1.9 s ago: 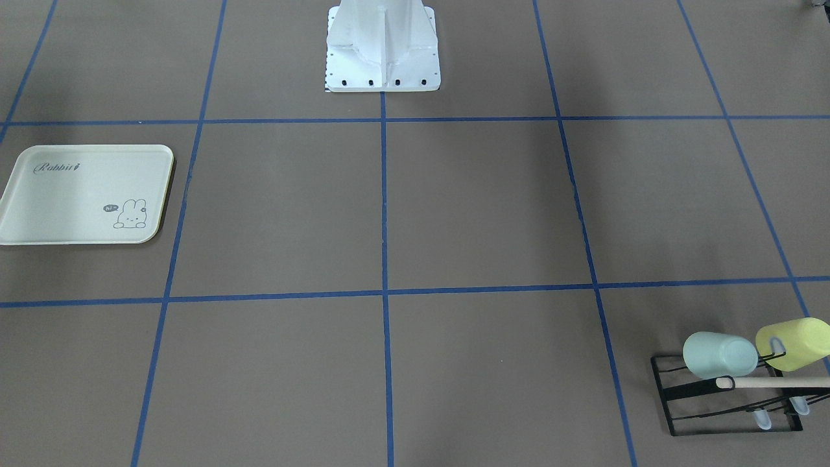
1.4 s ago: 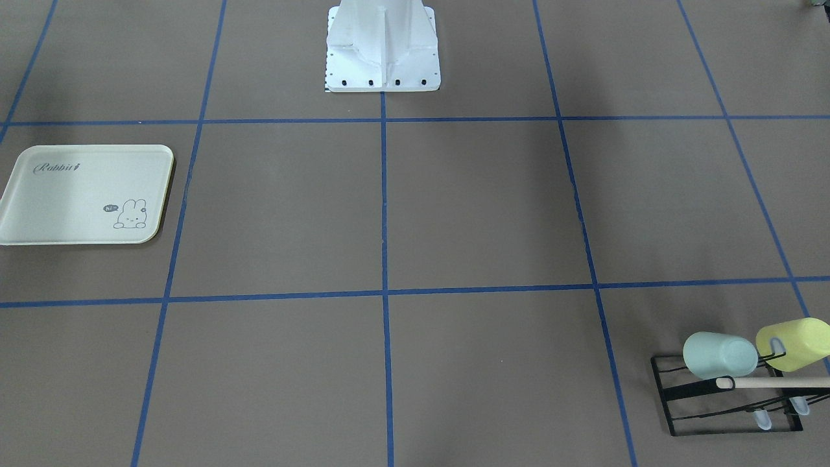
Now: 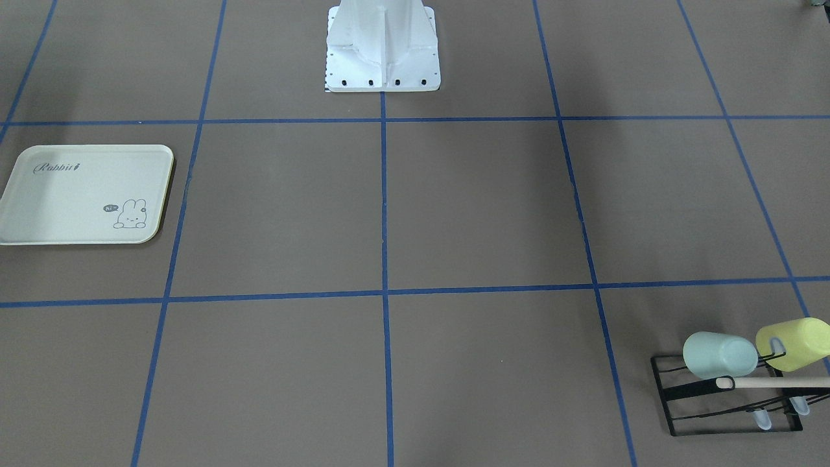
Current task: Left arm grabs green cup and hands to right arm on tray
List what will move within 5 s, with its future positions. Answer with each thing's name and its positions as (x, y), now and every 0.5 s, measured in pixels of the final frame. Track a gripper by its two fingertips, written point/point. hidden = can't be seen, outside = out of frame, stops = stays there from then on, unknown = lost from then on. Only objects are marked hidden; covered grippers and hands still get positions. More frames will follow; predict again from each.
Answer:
robot's left gripper: outside outside outside outside (803, 174)/(751, 168) (752, 247)/(695, 245) (741, 300)/(684, 299) (740, 322)/(684, 321) (742, 328)/(686, 328) (746, 334)/(691, 337) (767, 353)/(709, 355)

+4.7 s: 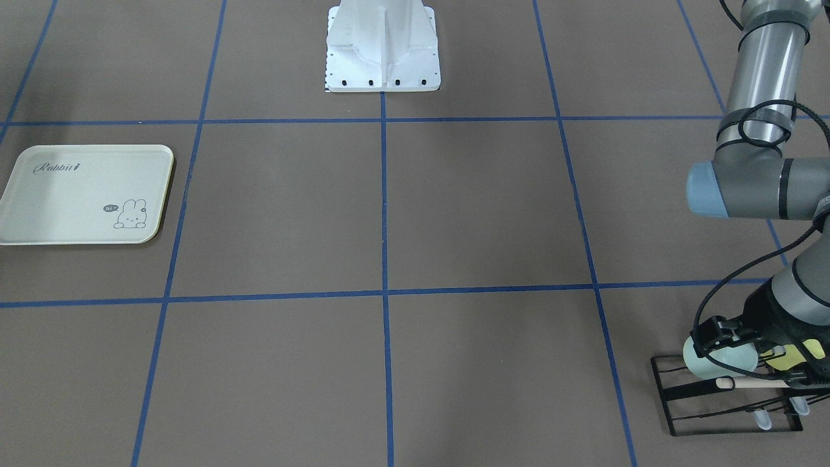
pale green cup: (720, 354) (722, 354) (725, 353) (723, 351) (722, 327) (722, 278) (627, 226) (466, 170) (416, 143) (415, 128) (414, 113)
robot's left gripper: (753, 347)/(697, 350) (769, 353)/(712, 355) (764, 356)/(709, 358) (759, 357)/(712, 359) (759, 342)/(719, 345) (782, 284)/(736, 289) (659, 211)/(619, 219) (493, 158)/(459, 162) (406, 154)/(387, 160) (396, 149)/(391, 158) (429, 124)/(433, 132)
robot's right gripper: outside outside outside outside outside outside outside (63, 203)/(18, 215) (185, 164)/(153, 179) (258, 110)/(233, 136) (308, 73)/(283, 107)

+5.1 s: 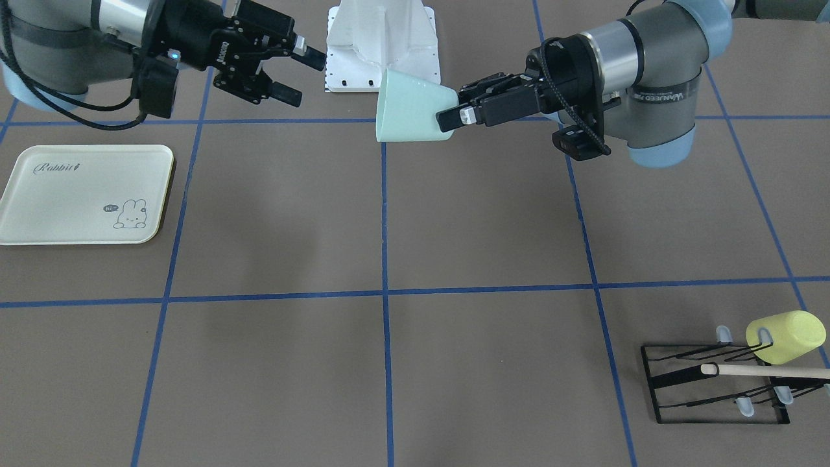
pale green cup: (414, 109) (420, 92) (426, 75) (427, 61) (414, 54) (402, 48) (393, 46) (384, 44) (372, 38) (354, 38) (264, 84)
robot's left gripper: (430, 116)/(435, 125) (432, 100)/(441, 111) (450, 86)/(461, 96) (439, 74)/(449, 87) (429, 68)/(437, 81) (416, 57)/(423, 70) (405, 55)/(410, 68) (397, 55)/(401, 68) (392, 49)/(396, 64) (410, 47)/(417, 65) (459, 77)/(468, 83)
robot's right gripper: (325, 64)/(303, 99) (354, 47)/(339, 82) (356, 49)/(342, 84) (359, 51)/(347, 87) (361, 51)/(349, 86) (363, 50)/(351, 85) (366, 44)/(356, 77) (368, 45)/(362, 66) (362, 52)/(361, 56) (346, 54)/(346, 56) (272, 101)/(272, 103)

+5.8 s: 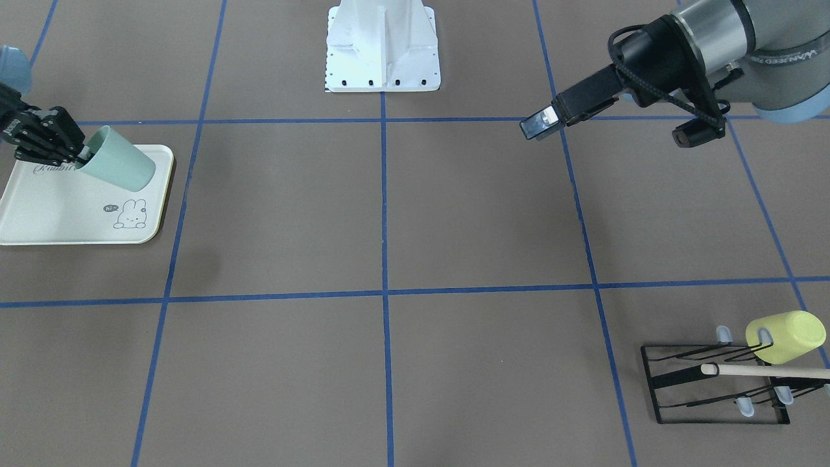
pale green cup: (117, 160) (70, 170) (55, 174) stops
robot's left gripper: (531, 136)/(520, 134) (541, 145)/(526, 149) (546, 148)/(527, 155) (546, 150)/(527, 158) (545, 149)/(526, 157) (544, 149)/(525, 158) (577, 162)/(556, 166) (713, 197)/(676, 194) outside/(793, 179) outside outside
robot's right gripper: (106, 168)/(105, 169) (60, 178)/(58, 178) (29, 177)/(27, 177) (39, 177)/(37, 177) (46, 176)/(43, 176) (49, 174)/(20, 175) (8, 161)/outside outside outside outside outside

